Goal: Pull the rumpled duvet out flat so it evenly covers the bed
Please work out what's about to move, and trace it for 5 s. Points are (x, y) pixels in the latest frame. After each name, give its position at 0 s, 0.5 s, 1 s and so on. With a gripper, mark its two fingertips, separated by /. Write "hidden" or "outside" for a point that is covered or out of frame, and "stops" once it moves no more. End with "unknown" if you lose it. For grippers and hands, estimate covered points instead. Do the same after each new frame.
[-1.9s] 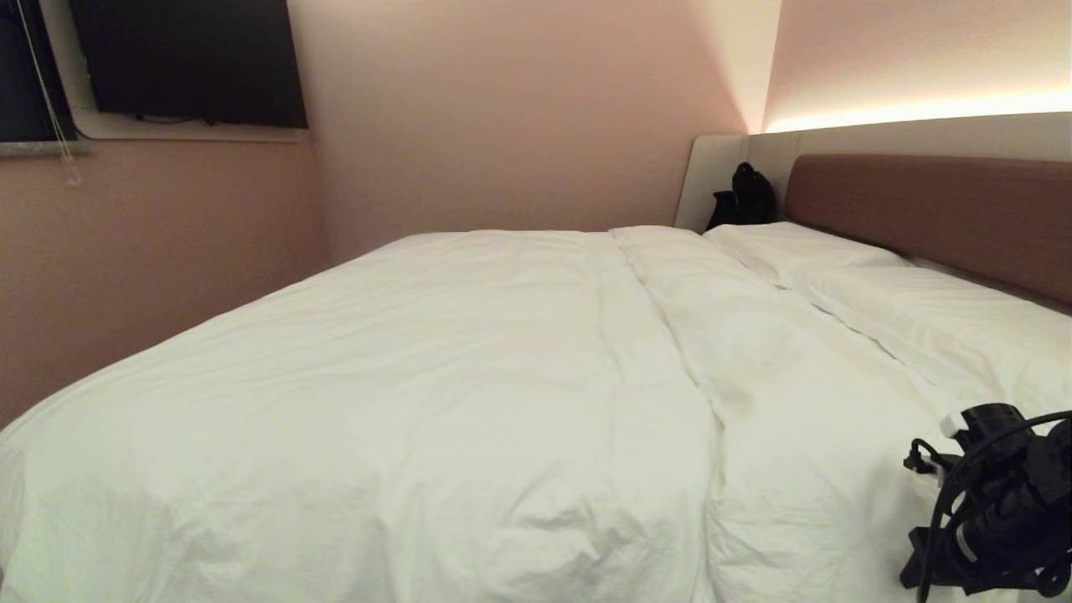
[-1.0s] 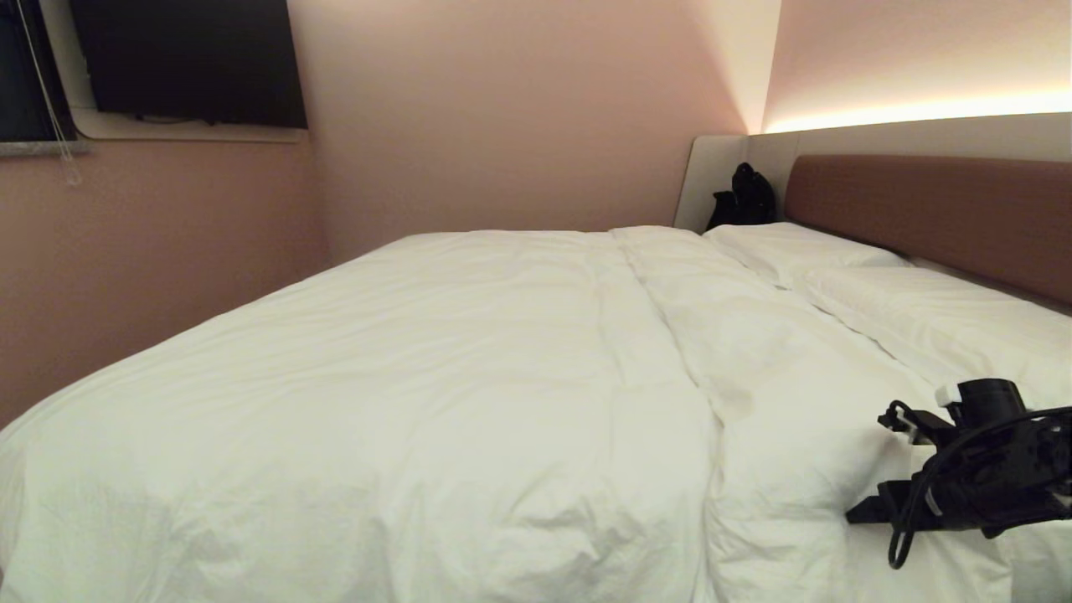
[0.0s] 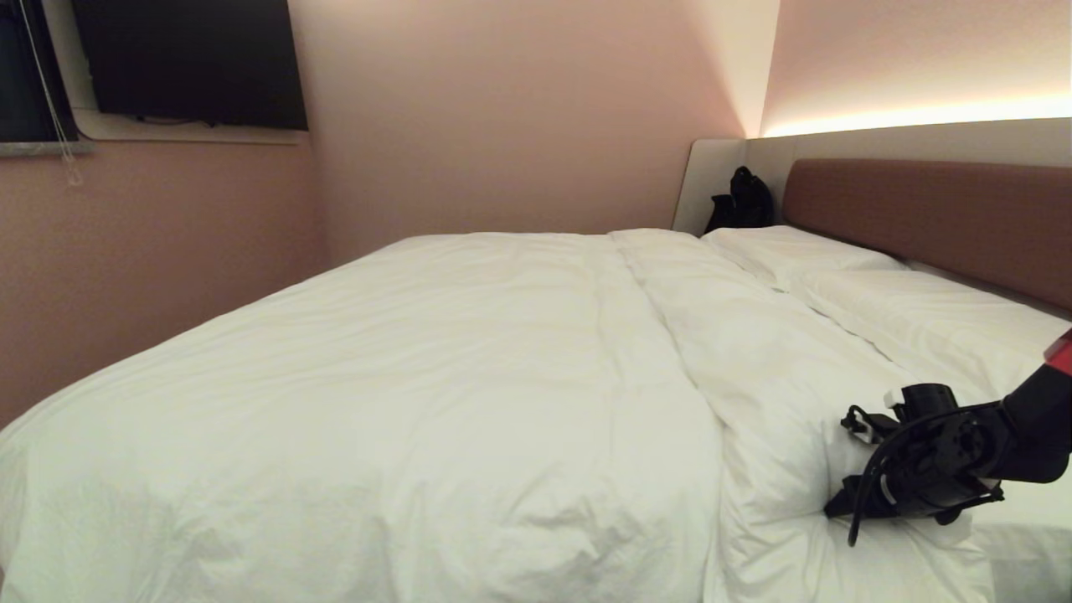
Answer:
white duvet: (516, 435) (516, 435) (515, 435) (509, 433) (499, 429) (488, 425) stops
robot's right gripper: (825, 514)/(876, 512) (838, 505)/(867, 504) (849, 459)/(849, 459) (835, 437)/(835, 437) (758, 299)/(759, 299) (723, 253)/(724, 253) (704, 242)/(704, 242) (687, 311)/(688, 311) (692, 348)/(693, 348) (696, 330)/(697, 330) (699, 303)/(700, 303)

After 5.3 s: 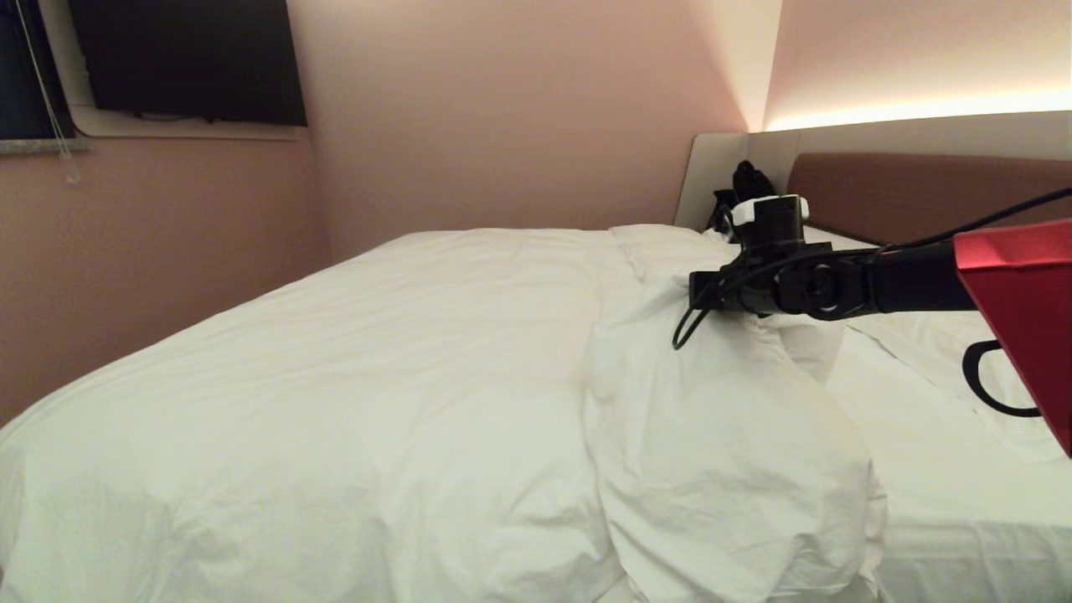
robot's right gripper: (701, 286)/(701, 286) (694, 280)/(694, 280) (698, 337)/(699, 337) (698, 357)/(698, 357) (698, 350)/(711, 350) (695, 341)/(739, 340) (723, 339)/(787, 339) (831, 330)/(889, 329) (1048, 468)/(1049, 468) (1040, 595)/(1040, 595) (975, 599)/(975, 599)

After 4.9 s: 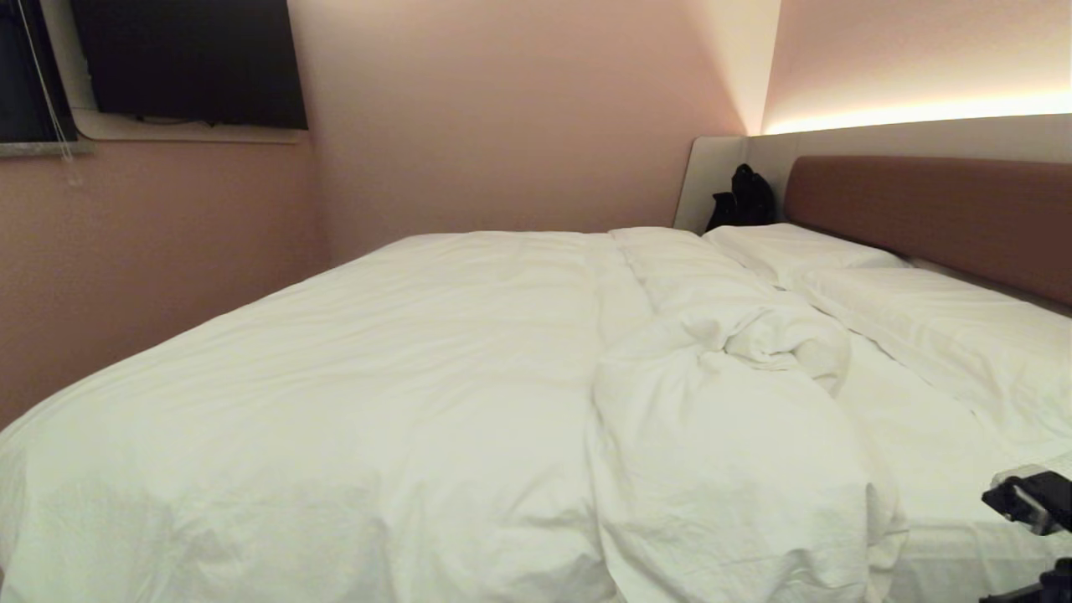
robot's right gripper: (984, 600)/(985, 600) (909, 570)/(940, 562) (871, 552)/(930, 527) (866, 576)/(922, 526) (834, 588)/(880, 530) (810, 550)/(859, 495) (816, 526)/(873, 473) (832, 505)/(870, 474) (863, 498)/(863, 498) (915, 503)/(916, 503) (920, 524)/(921, 524)

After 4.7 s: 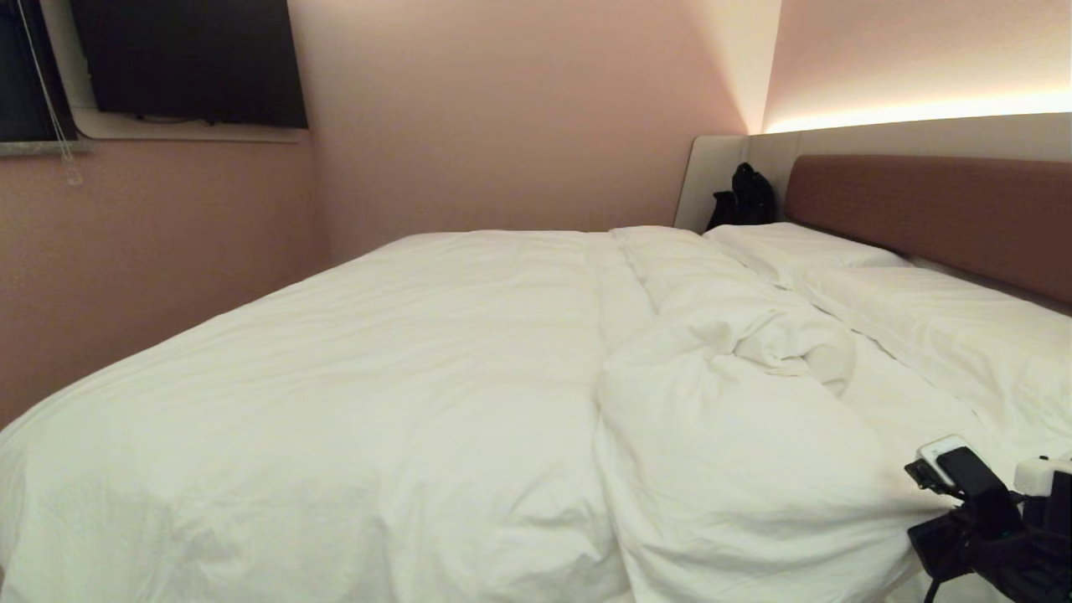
robot's right gripper: (918, 506)/(918, 505) (929, 544)/(930, 544) (950, 592)/(951, 592) (942, 589)/(961, 593) outside outside outside outside outside outside outside

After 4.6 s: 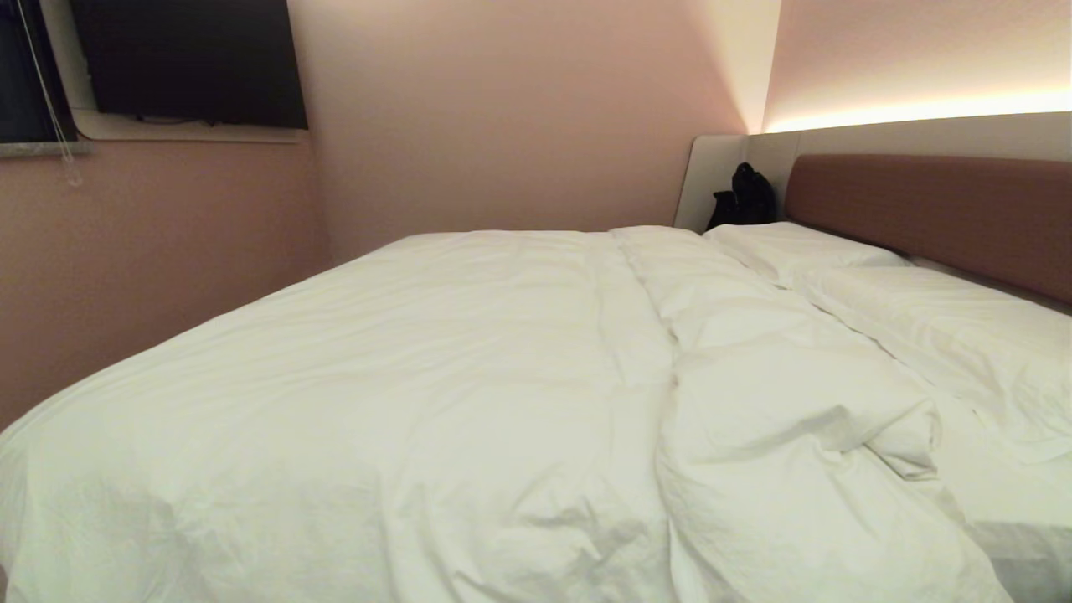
robot's right gripper: outside outside outside outside outside outside (1015, 524)/(1015, 524) (968, 426)/(969, 426) (1008, 276)/(1008, 276) (928, 370)/(928, 370) (920, 492)/(920, 492)

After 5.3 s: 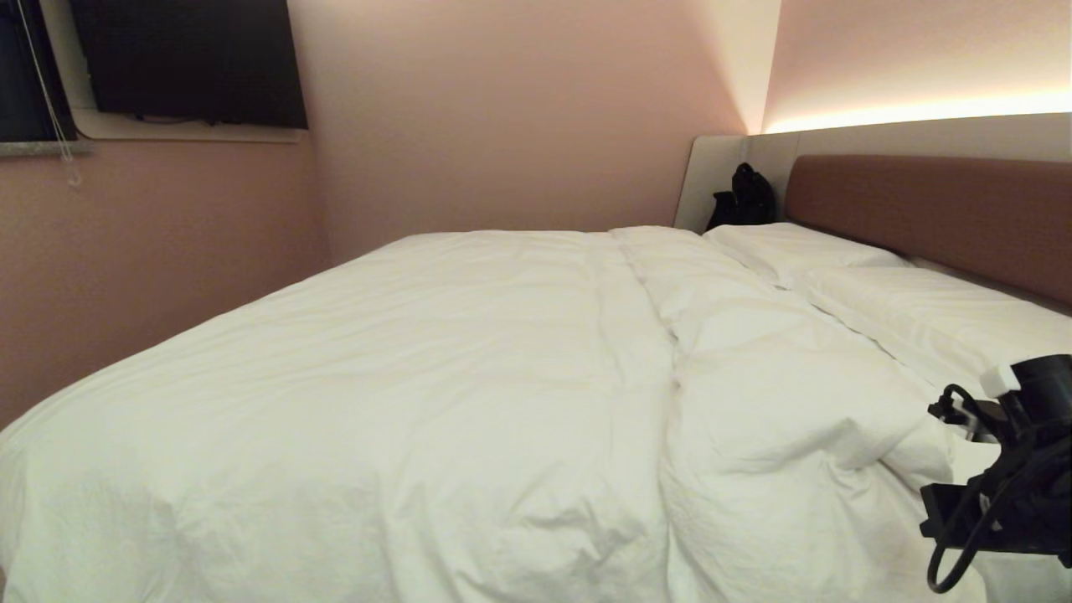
robot's right gripper: (920, 527)/(932, 528) (864, 518)/(924, 518) (820, 499)/(894, 497) (794, 496)/(867, 494) (778, 507)/(848, 505) (800, 515)/(832, 514) (854, 548)/(856, 548) (925, 595)/(926, 595) (938, 598)/(939, 598) (910, 583)/(961, 587) (920, 541)/(1006, 548)

